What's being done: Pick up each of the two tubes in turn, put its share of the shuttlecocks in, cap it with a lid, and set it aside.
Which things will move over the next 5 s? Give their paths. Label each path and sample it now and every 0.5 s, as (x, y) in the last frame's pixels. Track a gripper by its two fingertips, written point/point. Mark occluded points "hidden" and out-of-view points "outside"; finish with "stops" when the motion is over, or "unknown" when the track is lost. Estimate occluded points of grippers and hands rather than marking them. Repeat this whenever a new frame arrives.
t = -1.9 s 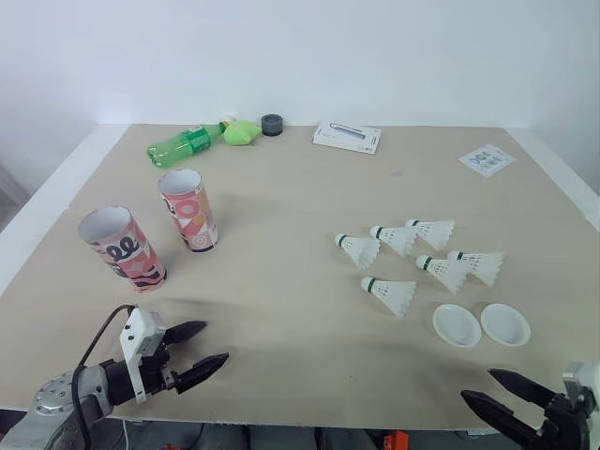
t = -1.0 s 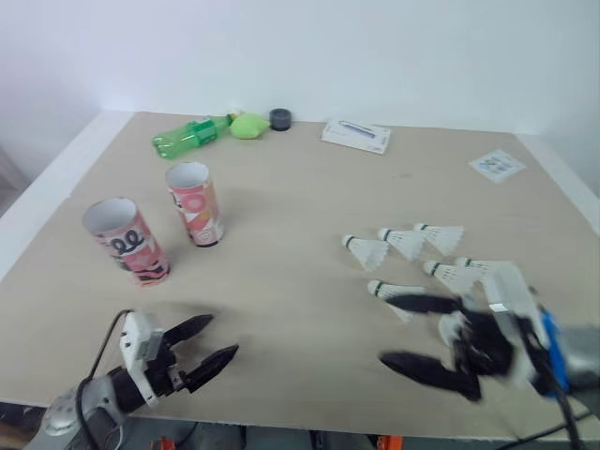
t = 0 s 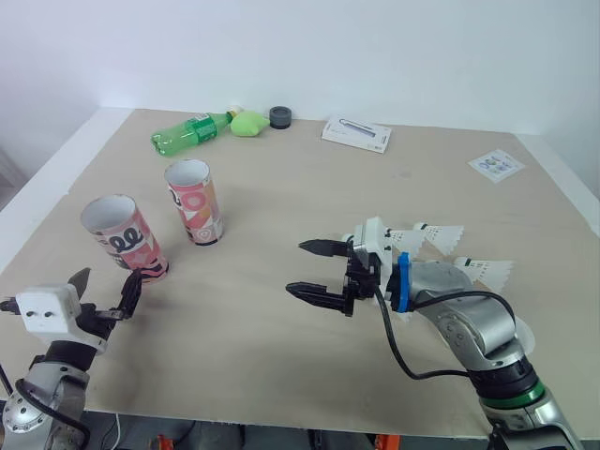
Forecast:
pink patterned tube with dark lettering: (127, 241) (131, 243) (134, 245) (257, 304) (285, 287) (305, 278) (302, 276) (299, 274) (296, 272) (290, 271) (287, 278)
white shuttlecock: (397, 298) (397, 298) (397, 298) (404, 300) (407, 299) (416, 304) stops
white shuttlecock: (367, 251) (367, 251) (367, 251) (372, 251) (376, 252) (385, 255) stops
white shuttlecock: hidden hidden hidden (459, 278) (463, 280) (474, 286) stops
round white lid: hidden hidden (464, 335) (472, 339) (474, 337) (482, 343) stops
left gripper: (89, 267)/(139, 269) (103, 260)/(150, 265) (117, 253)/(161, 261) (251, 286)/(251, 336) (281, 273)/(276, 315) (298, 263)/(301, 301) (294, 263)/(299, 300) (291, 262)/(297, 299) (287, 262)/(294, 298) (280, 260)/(288, 298) (279, 266)/(282, 306)
right gripper: (298, 246)/(285, 287) (305, 243)/(291, 285) (311, 240)/(296, 283) (378, 264)/(367, 314) (418, 307)/(395, 345) (441, 324)/(410, 350) (438, 323)/(408, 349) (435, 323)/(407, 348) (432, 322)/(405, 347) (432, 318)/(404, 343) (430, 315)/(402, 340)

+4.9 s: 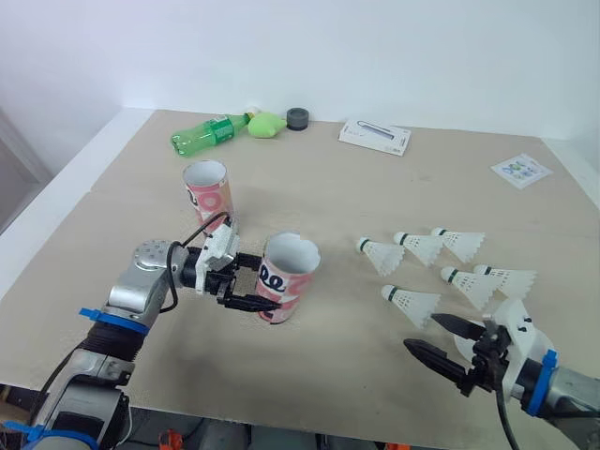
pink patterned tube with dark lettering: (286, 278) (292, 278) (297, 279) (300, 281) (301, 281) stops
white shuttlecock: (413, 304) (413, 304) (413, 305) (408, 310) (400, 312) (398, 311) (407, 306) (410, 300) (396, 292) (370, 276) (344, 260)
left gripper: (277, 266)/(281, 306) (284, 266)/(284, 306) (289, 266)/(286, 307) (292, 267)/(288, 307) (292, 268)/(288, 309) (292, 268)/(288, 309) (292, 268)/(289, 309) (292, 268)/(290, 309) (293, 269)/(290, 310) (296, 270)/(291, 311) (298, 272)/(292, 312)
right gripper: (431, 316)/(403, 341) (426, 310)/(397, 333) (420, 302)/(393, 324) (413, 286)/(398, 305) (409, 310)/(398, 328) (403, 326)/(391, 341) (400, 315)/(385, 326) (402, 309)/(390, 315) (391, 299)/(387, 305) (374, 276)/(367, 291) (356, 254)/(348, 277)

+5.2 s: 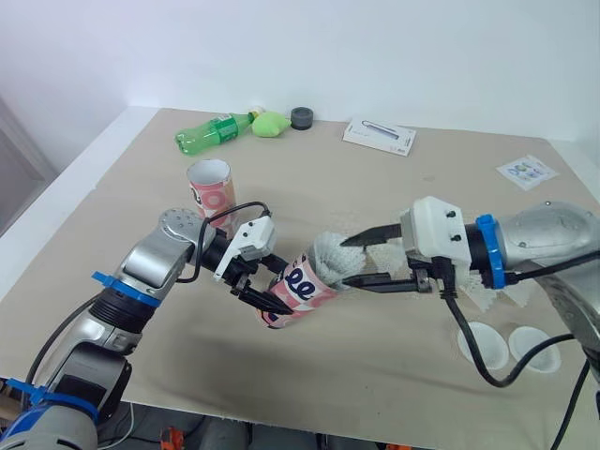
pink patterned tube with dark lettering: (304, 285) (307, 284) (307, 284) (307, 284) (307, 284) (309, 284) (310, 284) (312, 285) (316, 288) (317, 287) (322, 282)
white shuttlecock: (384, 255) (384, 255) (384, 255) (370, 253) (365, 236) (379, 227) (367, 258) hidden hidden hidden hidden
left gripper: (298, 272)/(292, 312) (300, 271)/(295, 311) (300, 270)/(295, 310) (300, 270)/(296, 311) (300, 271)/(296, 311) (301, 271)/(298, 311) (302, 271)/(299, 311) (305, 272)/(301, 312) (308, 274)/(305, 314) (309, 273)/(305, 314) (313, 269)/(310, 310)
right gripper: (340, 244)/(341, 281) (406, 253)/(394, 291) (397, 266)/(377, 289) (374, 256)/(361, 270) (373, 247)/(369, 250) (387, 242)/(384, 245) (379, 267)/(378, 278) (397, 259)/(396, 292) (500, 296)/(482, 315) (500, 295)/(480, 307) (482, 283)/(463, 292)

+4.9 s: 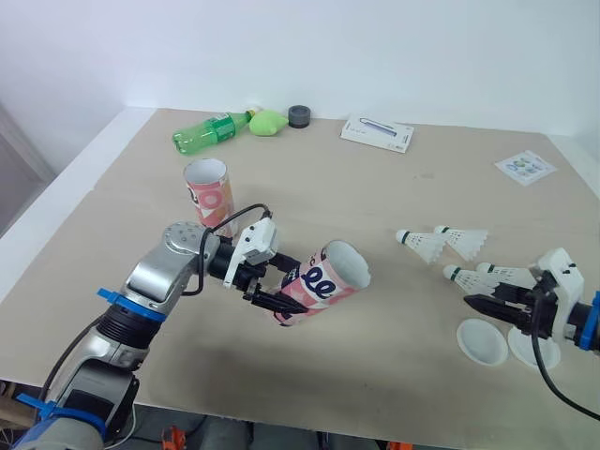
pink patterned tube with dark lettering: (322, 282) (326, 280) (329, 278) (330, 277) (330, 276) (328, 278) (327, 280) (327, 279) (327, 279) (339, 276) (358, 271)
white shuttlecock: (473, 283) (465, 258) (442, 246) (398, 253) (354, 260) (344, 264) (343, 266) (342, 265) (341, 265) (351, 262) (366, 258)
left gripper: (312, 269)/(308, 310) (316, 267)/(314, 308) (319, 265)/(318, 306) (319, 264)/(319, 305) (320, 264)/(320, 304) (319, 266)/(316, 306) (318, 267)/(314, 307) (318, 266)/(315, 307) (318, 266)/(315, 306) (328, 264)/(329, 303) (345, 262)/(353, 299)
right gripper: (484, 288)/(463, 298) (473, 263)/(463, 268) (452, 246)/(448, 255) (416, 243)/(413, 266) (380, 240)/(378, 277) (358, 256)/(358, 276) (346, 268)/(349, 274) (345, 269)/(348, 276) (344, 270)/(348, 277) (362, 262)/(365, 268) (394, 248)/(394, 253)

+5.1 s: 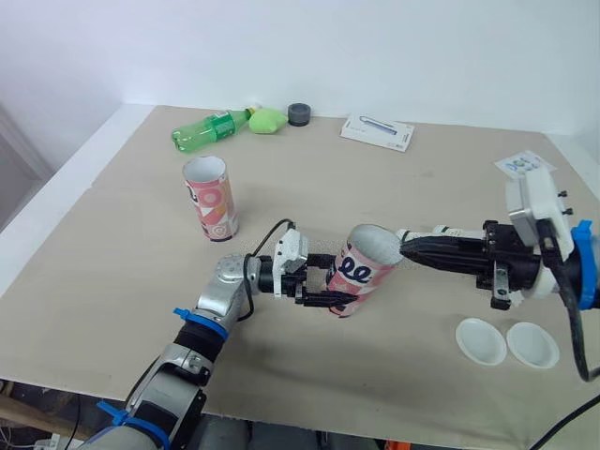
pink patterned tube with dark lettering: (362, 270) (357, 273) (352, 275) (347, 278) (348, 278) (349, 278) (365, 286) stops
white shuttlecock: (369, 257) (363, 259) (357, 261) (351, 262) (352, 264) (353, 265) (369, 272) hidden hidden hidden hidden
round white lid: (481, 341) (482, 342) (482, 342) (483, 343) (459, 310) (435, 277) (388, 248) (382, 264) (381, 267) (374, 265) (376, 265)
left gripper: (349, 262)/(358, 298) (344, 264)/(354, 301) (340, 266)/(349, 303) (336, 268)/(345, 306) (337, 268)/(346, 307) (337, 268)/(347, 307) (352, 276)/(357, 316) stops
right gripper: (400, 246)/(399, 250) (425, 267)/(424, 279) (450, 289)/(449, 308) (474, 310)/(473, 337) (452, 280)/(451, 296) (430, 250)/(428, 256) (375, 219)/(376, 227) (365, 239)/(367, 247) (361, 245)/(364, 251) (330, 223)/(345, 253) (367, 216)/(372, 230)

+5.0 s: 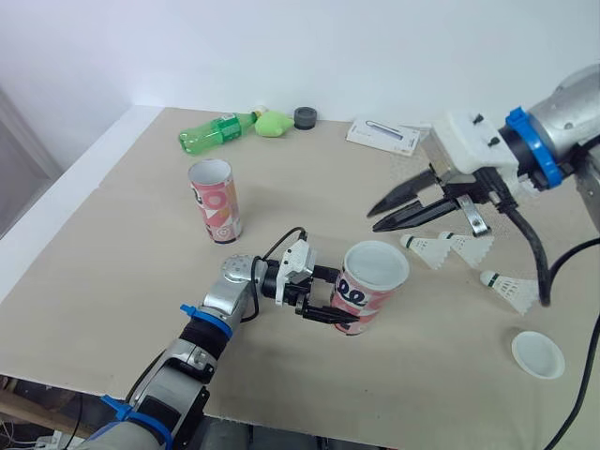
left gripper: (354, 278)/(360, 320) (354, 278)/(360, 320) (354, 279)/(360, 320) (353, 281)/(359, 322) (351, 281)/(358, 321) (352, 280)/(358, 320) (353, 280)/(359, 320) (353, 281)/(360, 322) (351, 285)/(357, 328) (343, 290)/(346, 335) (323, 292)/(317, 337)
right gripper: (367, 216)/(372, 230) (377, 253)/(380, 259) (377, 268)/(380, 274) (373, 274)/(377, 280) (366, 273)/(370, 279) (365, 262)/(368, 268) (367, 258)/(371, 263) (367, 262)/(371, 268) (389, 256)/(391, 262) (424, 250)/(423, 262) (450, 276)/(446, 316)

